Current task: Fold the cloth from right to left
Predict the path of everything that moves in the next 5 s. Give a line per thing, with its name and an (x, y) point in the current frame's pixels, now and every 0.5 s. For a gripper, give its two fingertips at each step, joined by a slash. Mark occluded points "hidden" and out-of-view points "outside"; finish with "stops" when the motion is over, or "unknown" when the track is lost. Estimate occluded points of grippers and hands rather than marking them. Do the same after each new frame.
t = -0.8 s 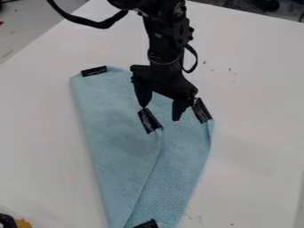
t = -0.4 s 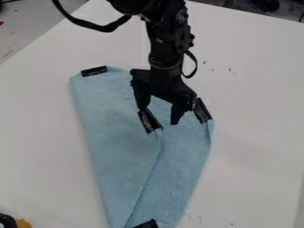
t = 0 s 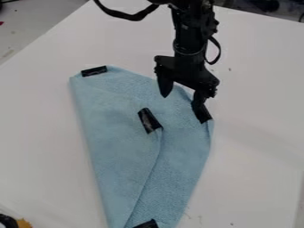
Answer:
light blue cloth with black taped corners: (141, 142) (142, 142) (143, 141) (143, 141) (143, 141) (143, 141) (144, 141) (144, 140) (145, 139) (139, 147) (135, 153)
black robot gripper: (164, 97)/(195, 109) (176, 97)/(204, 109) (188, 97)/(213, 110) (200, 100)/(218, 110) (202, 106)/(216, 113) (196, 106)/(219, 117) (194, 107)/(217, 118) (196, 109)/(208, 114) (198, 99)/(202, 101) (165, 117)/(169, 118) (138, 130)/(146, 131)

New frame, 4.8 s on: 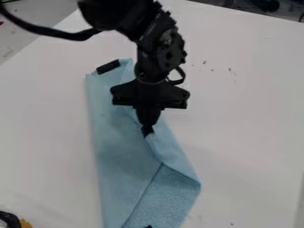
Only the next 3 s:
light blue cloth with black taped corners: (136, 152) (133, 155) (131, 159) stops
black robot gripper: (145, 128)/(150, 128) (126, 133)/(140, 134) (107, 138)/(131, 141) (100, 134)/(131, 140) (101, 123)/(137, 134) stops

